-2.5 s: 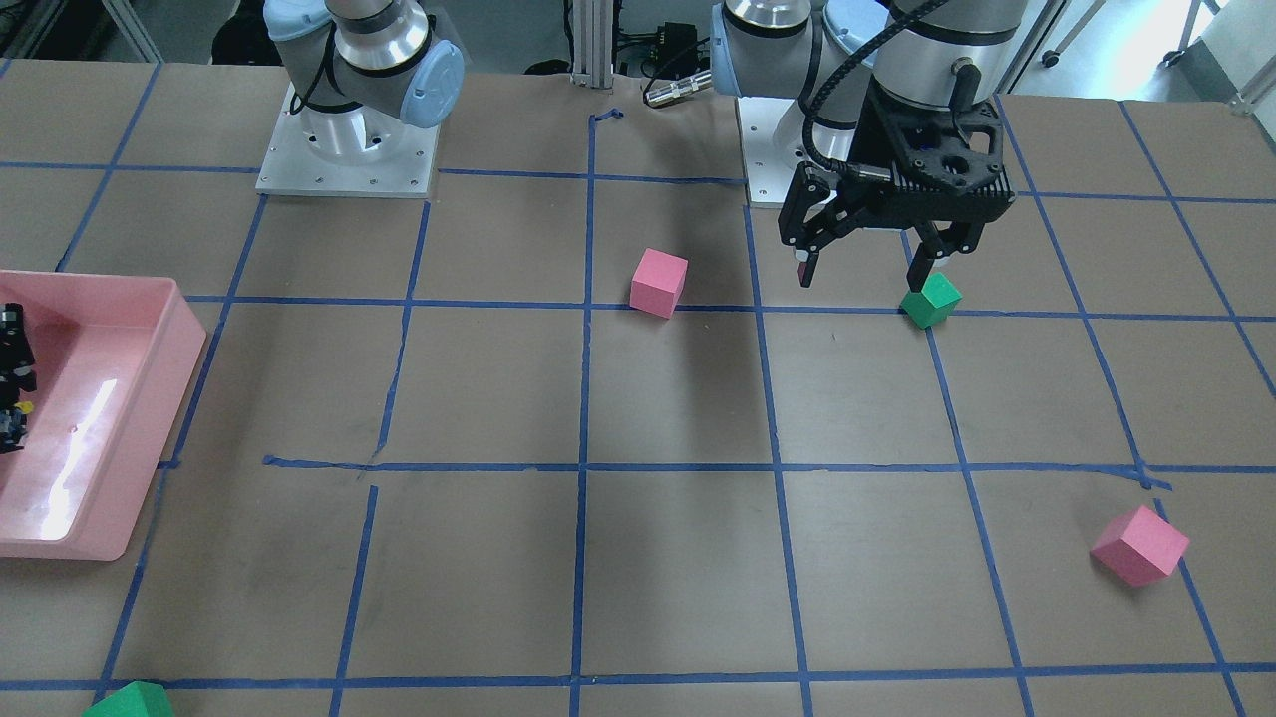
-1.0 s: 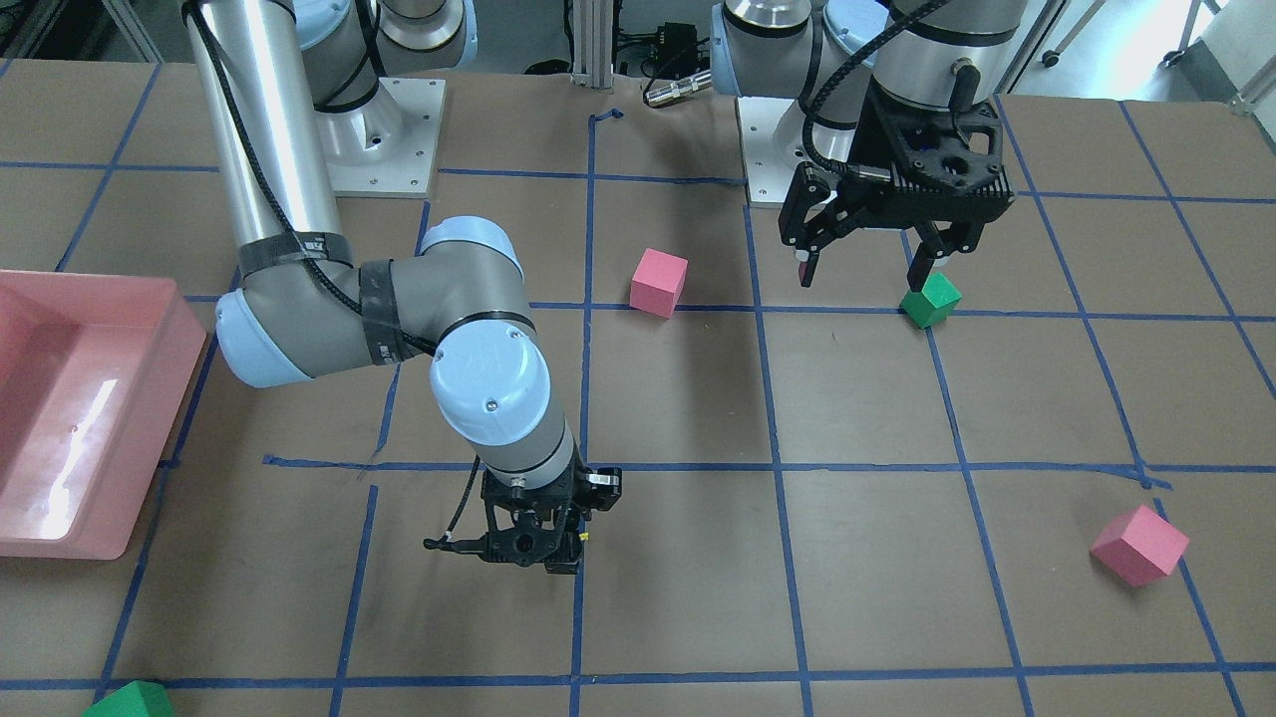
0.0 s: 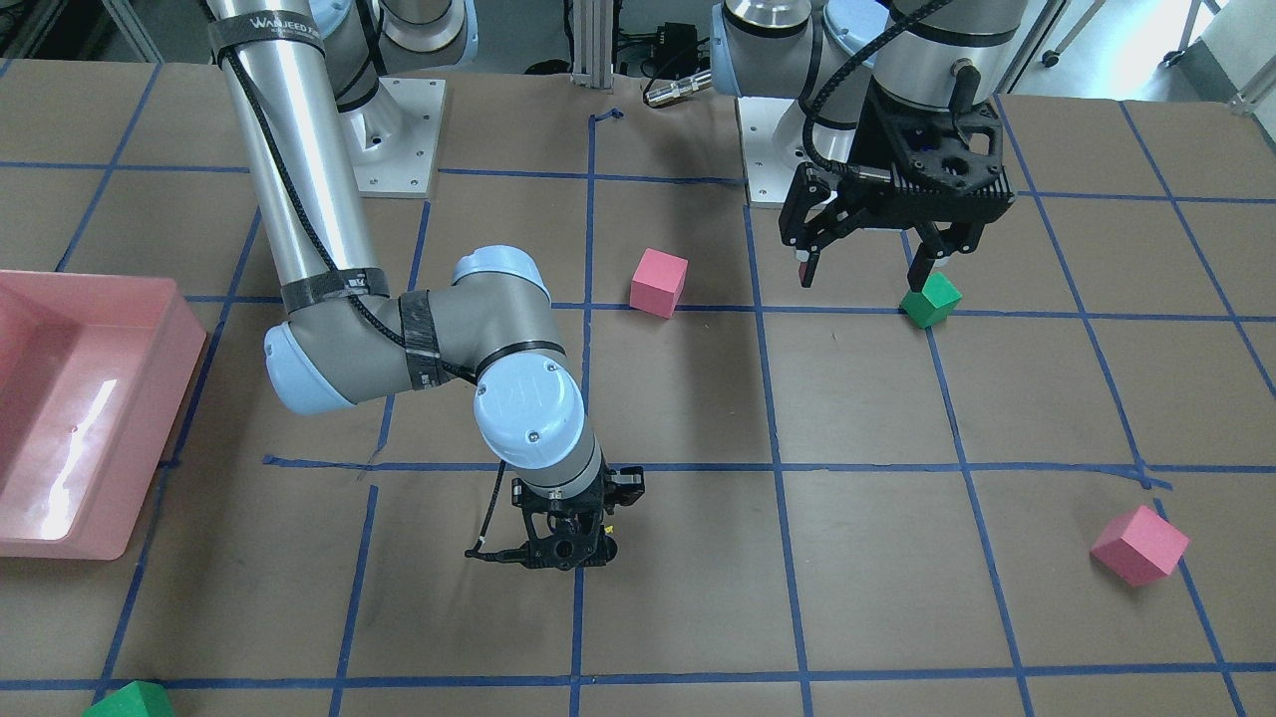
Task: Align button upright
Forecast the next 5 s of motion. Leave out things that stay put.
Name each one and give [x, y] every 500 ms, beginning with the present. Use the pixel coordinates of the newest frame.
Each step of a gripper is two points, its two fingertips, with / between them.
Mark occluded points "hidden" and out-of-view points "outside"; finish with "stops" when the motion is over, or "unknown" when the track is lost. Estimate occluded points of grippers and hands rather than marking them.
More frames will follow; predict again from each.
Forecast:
robot's left gripper: [920, 278]/[811, 281] [910, 279]/[804, 281] [887, 309]/[789, 312] [857, 336]/[768, 338] [819, 345]/[738, 347] [756, 368]/[683, 369] [709, 416]/[641, 417] [666, 467]/[599, 467] [646, 490]/[582, 492] [638, 496]/[587, 498] [627, 497]/[594, 498]
robot's right gripper: [616, 491]/[583, 495] [624, 488]/[592, 493] [640, 482]/[572, 492] [578, 441]/[497, 457] [407, 414]/[317, 429] [344, 329]/[243, 344] [334, 278]/[230, 291] [334, 267]/[230, 272] [360, 262]/[256, 263] stops

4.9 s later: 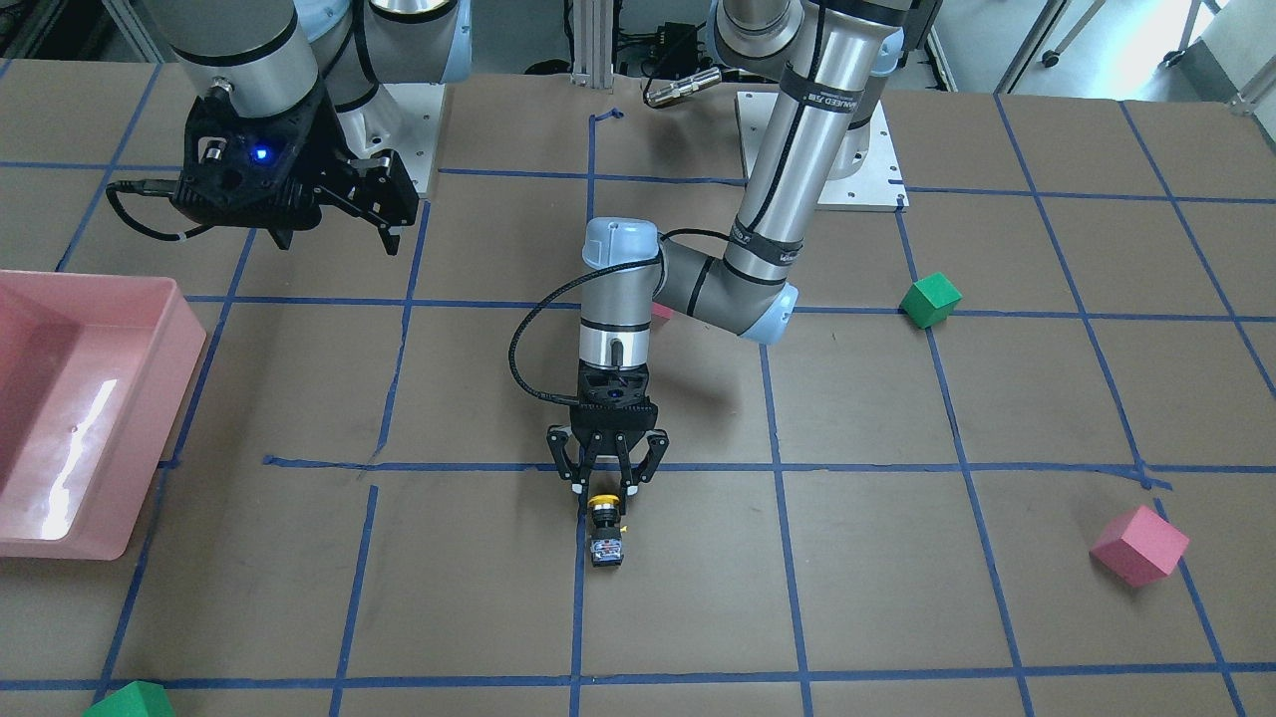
yellow-capped black push button: [604, 532] [617, 517] [630, 503] [619, 469] [589, 421] [584, 430] [581, 446] [578, 458] stops
robot's left gripper: [627, 498]/[595, 499] [635, 497]/[600, 498] [661, 489]/[625, 491] [629, 428]/[594, 436] [599, 384]/[571, 402] [588, 413]/[565, 437] [591, 419]/[568, 441] [601, 411]/[564, 448] [677, 412]/[617, 452] [787, 356]/[700, 367] [863, 295]/[760, 283]
robot's right gripper: [361, 265]/[257, 265] [364, 271]/[261, 271] [360, 274]/[256, 273] [349, 276]/[244, 274] [345, 285]/[239, 282] [344, 294]/[238, 291] [341, 293]/[235, 290] [339, 295]/[232, 293] [348, 292]/[242, 290] [361, 282]/[255, 281] [364, 282]/[261, 282]

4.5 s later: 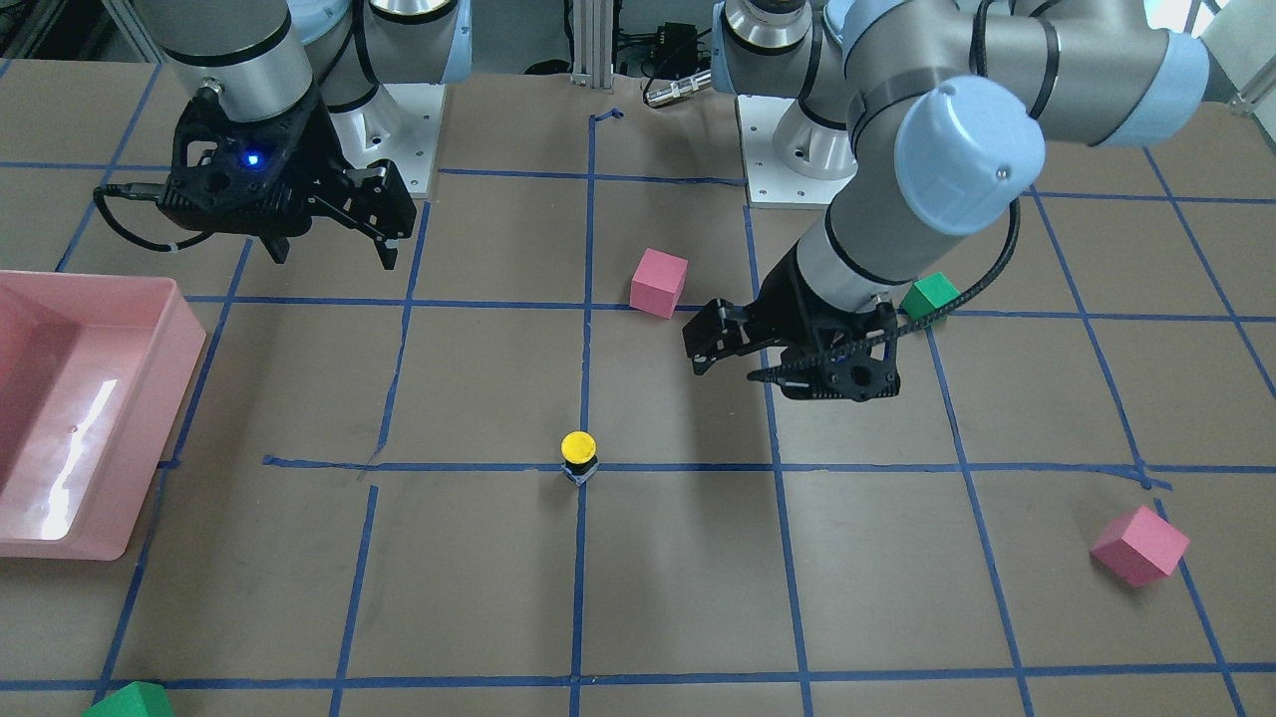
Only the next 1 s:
robot's left gripper: [787, 356]/[700, 367] [863, 295]/[760, 283] [901, 274]/[791, 267]

